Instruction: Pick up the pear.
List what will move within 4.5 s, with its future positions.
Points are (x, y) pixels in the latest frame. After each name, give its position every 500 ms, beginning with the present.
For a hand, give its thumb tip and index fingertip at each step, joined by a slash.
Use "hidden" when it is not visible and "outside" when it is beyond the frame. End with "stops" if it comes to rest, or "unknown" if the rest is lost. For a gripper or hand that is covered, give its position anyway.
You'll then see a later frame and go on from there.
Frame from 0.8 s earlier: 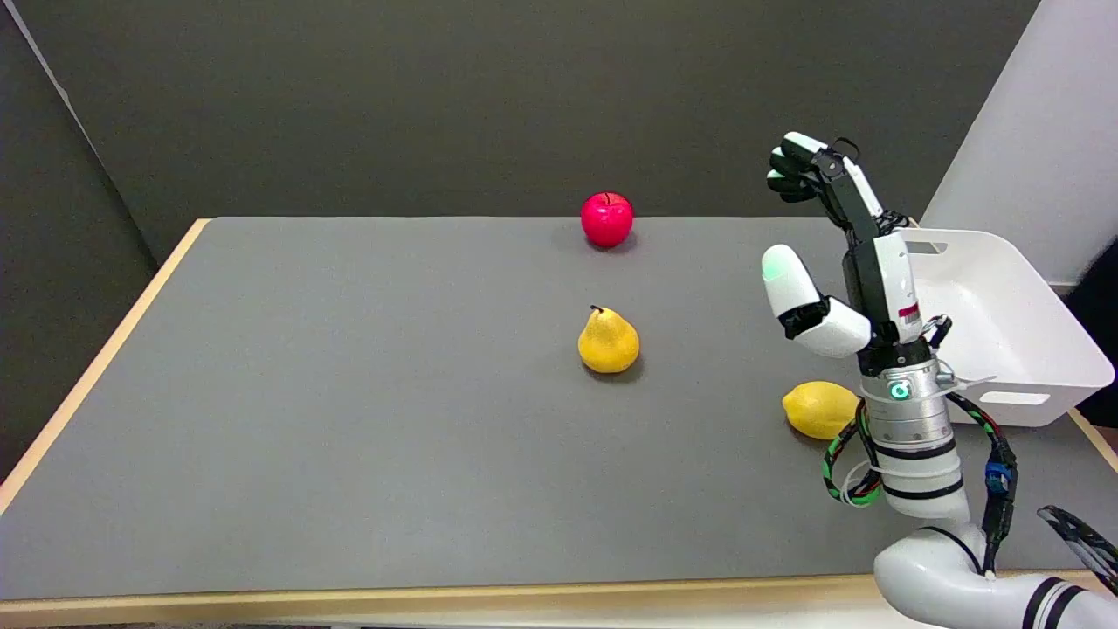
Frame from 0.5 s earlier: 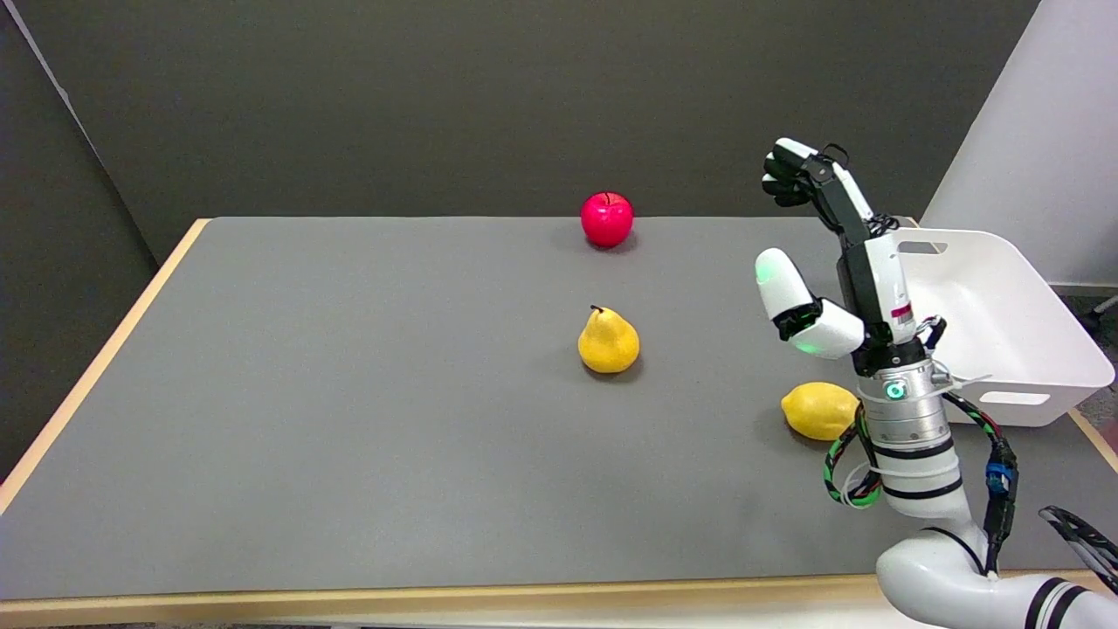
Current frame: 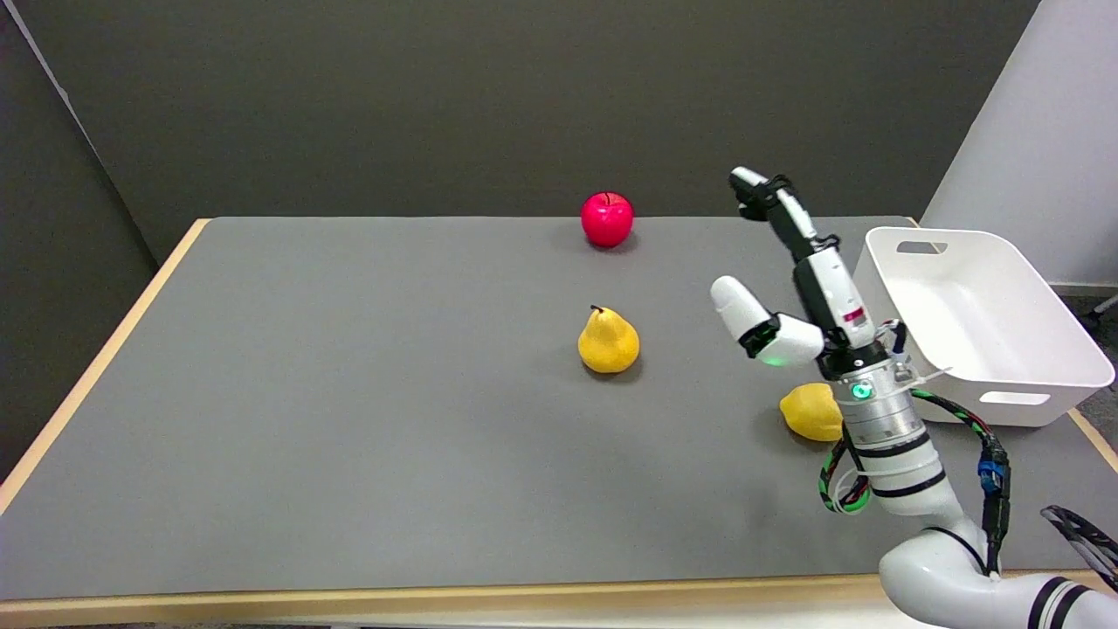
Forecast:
yellow pear: (608, 342) (608, 342) (608, 342) (608, 342) (608, 342) (608, 342) (608, 342) (607, 345) (606, 343) (624, 296)
five-fingered robot hand: (720, 281)/(734, 171) (680, 293)/(695, 195) (648, 301)/(663, 213) (622, 310)/(633, 229) (601, 323)/(609, 248) (584, 335)/(591, 265) (568, 347)/(575, 278) (564, 358)/(564, 320) (561, 362)/(564, 340) (575, 313)/(581, 292)

